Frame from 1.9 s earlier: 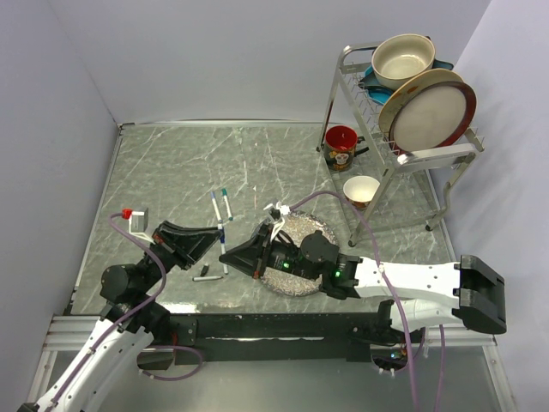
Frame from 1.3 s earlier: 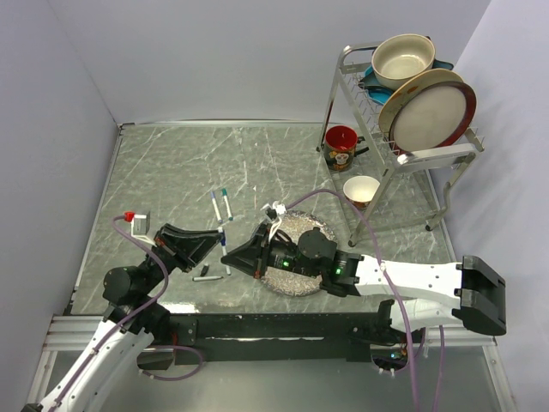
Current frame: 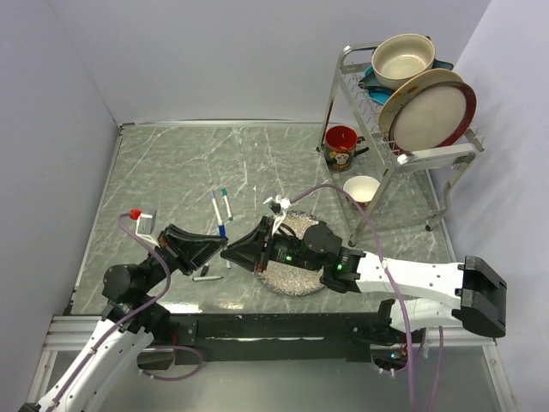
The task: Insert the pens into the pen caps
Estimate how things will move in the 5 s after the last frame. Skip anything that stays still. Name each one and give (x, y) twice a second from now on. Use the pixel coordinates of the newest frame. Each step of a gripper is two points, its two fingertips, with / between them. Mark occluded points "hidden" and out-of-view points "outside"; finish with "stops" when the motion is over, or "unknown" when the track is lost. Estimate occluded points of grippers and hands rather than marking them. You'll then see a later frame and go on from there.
white pen with blue tip: (226, 251) (224, 249) (223, 250) (224, 252) (225, 248) (217, 241) (210, 233) (210, 224) (217, 217) (230, 212) (214, 212)
blue pen cap: (221, 229) (220, 230) (219, 230) (218, 231) (216, 230) (206, 225) (197, 218) (196, 211) (207, 202) hidden hidden
robot's left gripper: (226, 238)/(226, 238) (224, 238)/(224, 238) (222, 230)/(223, 244) (221, 221)/(224, 233) (225, 231)/(225, 231) (210, 221)/(210, 221) (200, 218)/(200, 218) (205, 209)/(205, 209) (212, 202)/(212, 202) (242, 192)/(242, 192) (210, 184)/(210, 184)
robot's right gripper: (221, 253)/(223, 249) (218, 258)/(218, 258) (218, 260)/(218, 258) (217, 263)/(218, 262) (224, 260)/(225, 258) (215, 249)/(216, 247) (207, 244)/(208, 242) (212, 234)/(212, 232) (217, 228)/(218, 226) (230, 228)/(240, 213) (265, 255)/(273, 230)

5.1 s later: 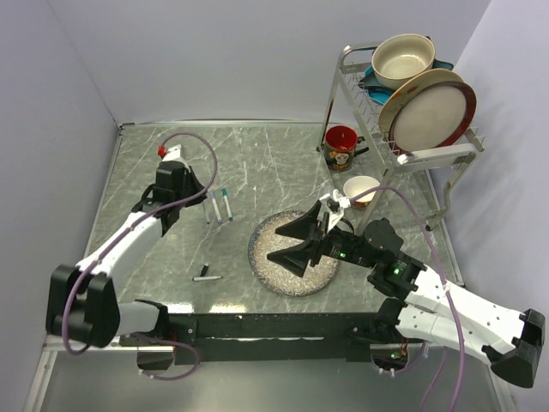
white pen with black tip: (208, 278) (208, 278) (208, 278) (208, 278) (208, 278) (208, 278) (208, 278) (208, 278) (213, 270) (234, 250) (261, 234)
robot's left gripper: (204, 190)/(204, 190) (203, 197)/(203, 197) (198, 202)/(205, 200) (198, 179)/(213, 180) (216, 246)/(225, 256) (217, 261)/(223, 272) (214, 269)/(219, 280) (215, 275)/(216, 276) (219, 274)/(219, 275) (241, 239)/(241, 239) (272, 225)/(272, 225)
robot's right gripper: (268, 255)/(276, 230) (271, 252)/(280, 229) (271, 251)/(280, 228) (276, 252)/(284, 228) (301, 260)/(305, 234) (305, 260)/(309, 235) (304, 260)/(309, 235) (305, 260)/(309, 235) (300, 259)/(306, 235) (311, 256)/(318, 229) (291, 253)/(298, 232)

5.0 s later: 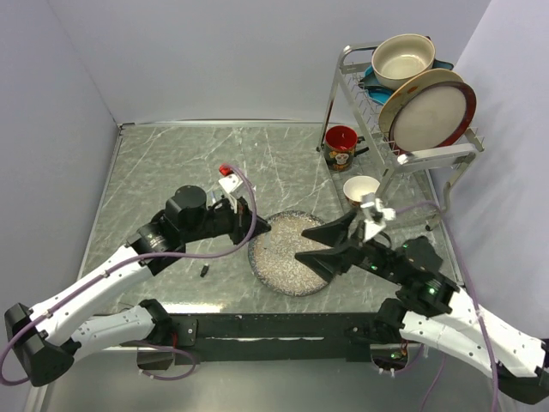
white pen with black tip: (261, 234) (268, 232) (272, 233) (274, 237) (301, 234) (311, 233) stops
robot's left gripper: (270, 225)/(270, 226) (272, 218)/(272, 218) (273, 226)/(273, 227) (266, 217)/(274, 229) (214, 210)/(242, 216) (211, 244)/(231, 252) (206, 252)/(223, 256) (203, 257)/(220, 262) (195, 268)/(209, 270) (197, 276)/(207, 277) (198, 272)/(209, 274)
robot's right gripper: (294, 253)/(301, 231) (272, 248)/(278, 236) (265, 249)/(268, 242) (267, 249)/(267, 248) (292, 243)/(292, 242) (301, 242)/(302, 240) stops

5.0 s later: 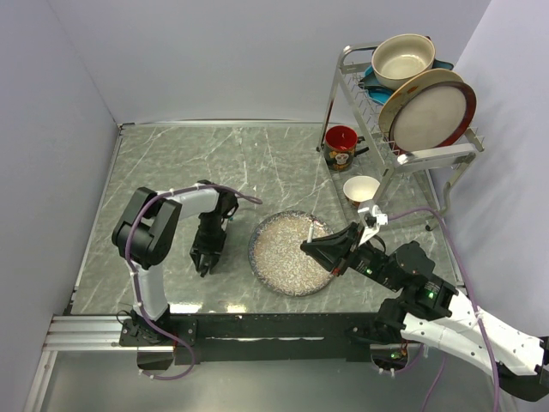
white pen with black tip: (311, 234) (310, 234) (310, 234) (297, 238) (281, 242) (267, 247) (261, 250) (264, 252) (263, 253) stops
black pen cap: (204, 270) (204, 270) (206, 270) (225, 227) (256, 210) (256, 216) (256, 221) (255, 227) (255, 230) stops
robot's left gripper: (199, 269)/(210, 271) (204, 269)/(210, 270) (206, 270)/(207, 270) (225, 225)/(225, 225) (258, 206)/(258, 206) (248, 208)/(248, 208) (256, 218)/(256, 218) (254, 224)/(254, 224) (254, 226)/(254, 226) stops
robot's right gripper: (300, 244)/(301, 242) (300, 244)/(301, 242) (300, 244)/(302, 242) (289, 249)/(291, 247) (273, 257)/(274, 255) (258, 263)/(259, 261) (256, 261)/(258, 260) (260, 262)/(261, 260) (259, 264)/(260, 262) stops

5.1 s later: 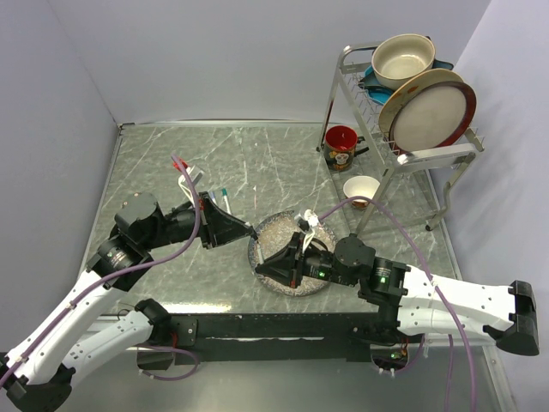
white pen with black tip: (261, 257) (261, 257) (260, 257) (263, 257) (271, 250) (274, 245) (271, 231) (259, 210) (242, 196) hidden hidden
black pen cap: (253, 233) (253, 234) (254, 239) (256, 242) (263, 236) (269, 232) (272, 218) (261, 197) (241, 184) hidden hidden
robot's left gripper: (252, 229)/(252, 229) (254, 231)/(254, 231) (254, 238)/(254, 238) (258, 241)/(258, 241) (267, 235)/(267, 235) (272, 232)/(272, 232) (277, 218)/(277, 218) (233, 181)/(253, 189) (198, 214)/(223, 221) (191, 219)/(217, 226) (186, 218)/(212, 226)
robot's right gripper: (256, 268)/(257, 265) (256, 267)/(257, 265) (257, 267)/(258, 265) (261, 266)/(263, 263) (270, 255)/(272, 253) (268, 254)/(270, 252) (265, 244)/(266, 242) (258, 226)/(260, 224) (234, 207)/(237, 206) (243, 210)/(246, 209) (242, 209)/(248, 207)

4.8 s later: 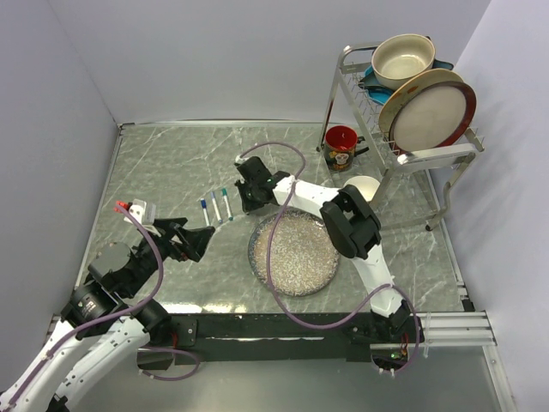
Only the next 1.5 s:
robot's right gripper: (244, 209)/(247, 208) (241, 209)/(249, 206) (239, 221)/(265, 205) (278, 234)/(304, 222)

